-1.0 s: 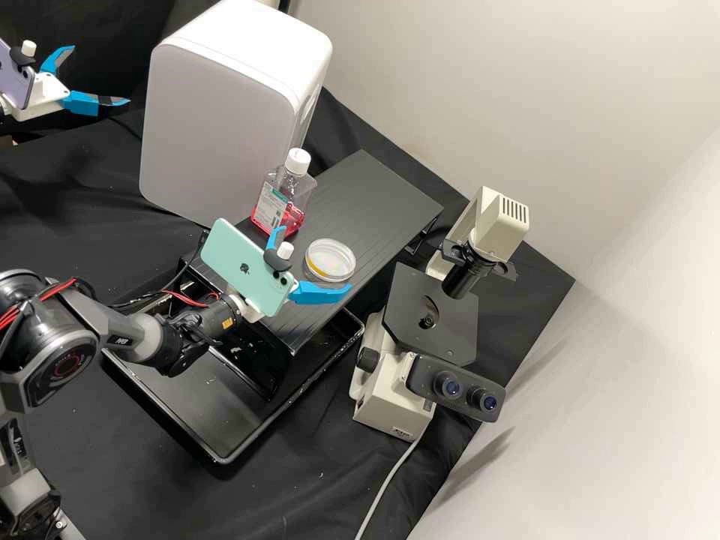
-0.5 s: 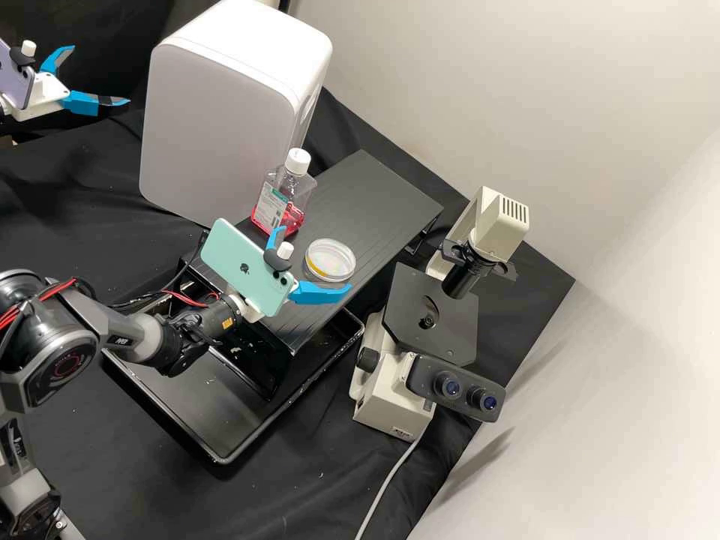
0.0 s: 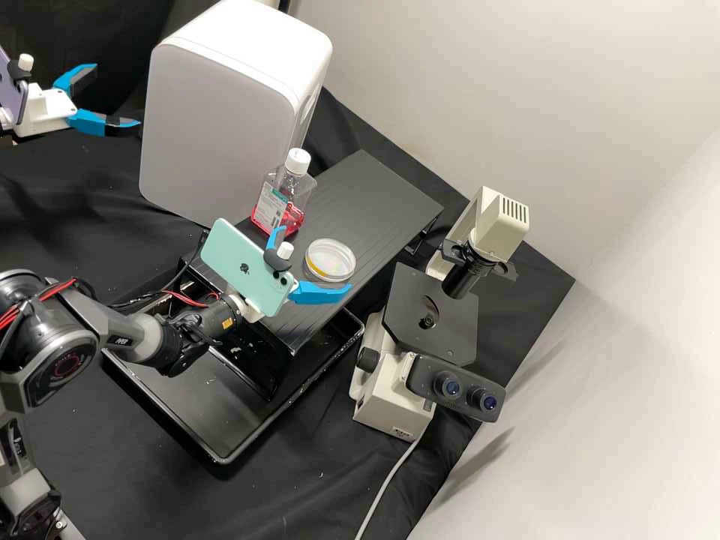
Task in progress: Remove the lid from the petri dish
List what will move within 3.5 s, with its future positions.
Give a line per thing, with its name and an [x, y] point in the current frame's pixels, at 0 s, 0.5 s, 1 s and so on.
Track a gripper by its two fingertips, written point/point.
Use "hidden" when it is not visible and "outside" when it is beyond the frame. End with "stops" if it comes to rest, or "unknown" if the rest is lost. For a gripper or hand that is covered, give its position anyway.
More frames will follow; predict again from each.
robot's left gripper: [130, 126]/[91, 72] [137, 155]/[113, 94] [142, 172]/[124, 113] [133, 213]/[126, 147] [126, 236]/[129, 163] [140, 240]/[151, 178] [159, 230]/[166, 177] [162, 259]/[174, 206]

